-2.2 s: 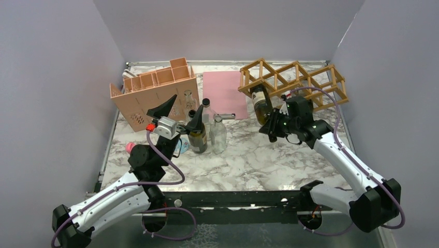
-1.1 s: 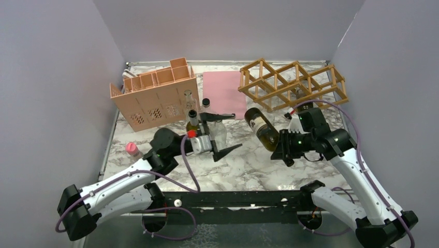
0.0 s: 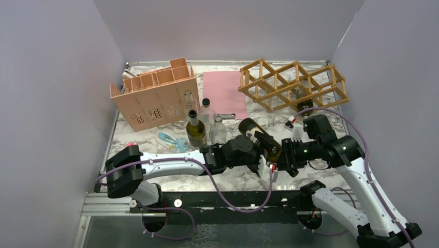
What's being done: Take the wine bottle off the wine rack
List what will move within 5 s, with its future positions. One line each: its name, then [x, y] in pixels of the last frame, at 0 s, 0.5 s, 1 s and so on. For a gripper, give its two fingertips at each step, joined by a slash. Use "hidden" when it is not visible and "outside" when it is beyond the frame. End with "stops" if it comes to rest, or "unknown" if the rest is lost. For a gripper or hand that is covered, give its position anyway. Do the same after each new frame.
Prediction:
dark labelled wine bottle: [263, 142] [262, 146] [255, 152] [243, 152] [227, 151] [208, 145] stops
robot's left gripper: [274, 138]/[268, 159] [275, 140]/[270, 158] [264, 146]/[264, 164] [244, 137]/[253, 156] [224, 142]/[236, 158] [201, 134]/[216, 143] [199, 135]/[215, 142] [202, 136]/[218, 145] [202, 132]/[220, 143] [198, 118]/[217, 132] [204, 79]/[228, 94]
robot's right gripper: [274, 169]/[278, 168] [273, 170]/[279, 169] [267, 151]/[282, 148] [273, 129]/[292, 128] [272, 125]/[292, 124] [270, 124]/[289, 124] [269, 124]/[288, 125] [269, 125]/[287, 125] [268, 126]/[287, 126] [268, 128]/[287, 128] [265, 128]/[284, 129]

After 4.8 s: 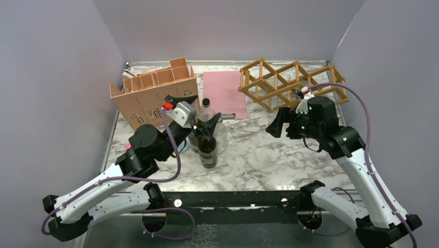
clear glass bottle: [268, 103] [268, 103] [268, 103] [268, 103] [268, 103] [268, 103] [270, 106] [272, 110] [274, 116] [272, 126] [267, 134]
robot's left gripper: [199, 96]/[221, 113] [184, 69]/[210, 77] [161, 79]/[188, 83] [158, 79]/[185, 83] [157, 79]/[185, 83] [157, 79]/[185, 83] [158, 79]/[185, 83] [158, 79]/[185, 83] [158, 79]/[186, 83] [161, 79]/[188, 83] [182, 75]/[207, 88]
robot's right gripper: [267, 129]/[286, 129] [264, 126]/[284, 128] [261, 125]/[280, 128] [263, 120]/[278, 125] [263, 119]/[273, 122] [265, 119]/[271, 122] [267, 123]/[272, 125] [269, 127]/[274, 128] [273, 133]/[278, 135] [275, 141]/[280, 143] [276, 144]/[281, 146]

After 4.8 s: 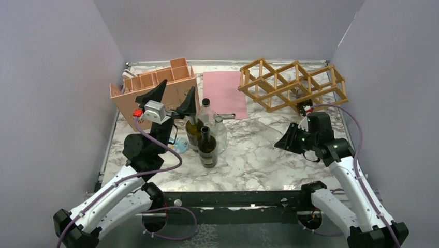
clear glass bottle: [268, 132] [265, 136] [265, 139] [264, 143] [265, 144] [265, 145] [263, 149] [257, 150] [251, 149] [245, 147] [244, 150]
robot's left gripper: [167, 78]/[194, 86] [220, 71]/[236, 97] [274, 125]/[277, 154] [274, 135]/[272, 159] [276, 139]/[274, 157] [276, 139]/[274, 156] [273, 141]/[272, 156] [267, 141]/[269, 155] [257, 132]/[265, 146] [250, 136]/[259, 147] [247, 139]/[256, 149]
robot's right gripper: [276, 145]/[281, 147] [277, 142]/[283, 143] [279, 147]/[284, 148] [278, 151]/[283, 151] [277, 153]/[282, 152] [277, 153]/[281, 153] [275, 152]/[283, 151] [276, 141]/[292, 139] [288, 126]/[307, 126] stops

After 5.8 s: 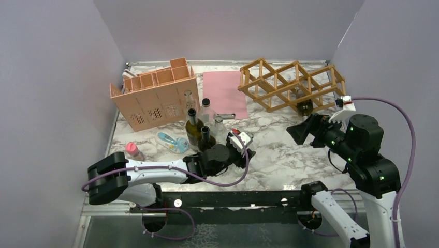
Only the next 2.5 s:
robot's left gripper: [246, 141]/[255, 151] [241, 138]/[256, 152] [242, 128]/[258, 145] [233, 103]/[253, 124] [178, 62]/[204, 70] [144, 72]/[172, 75]
robot's right gripper: [289, 127]/[308, 128] [289, 127]/[308, 128] [288, 123]/[308, 125] [291, 117]/[312, 117] [301, 98]/[325, 94] [313, 104]/[339, 95]

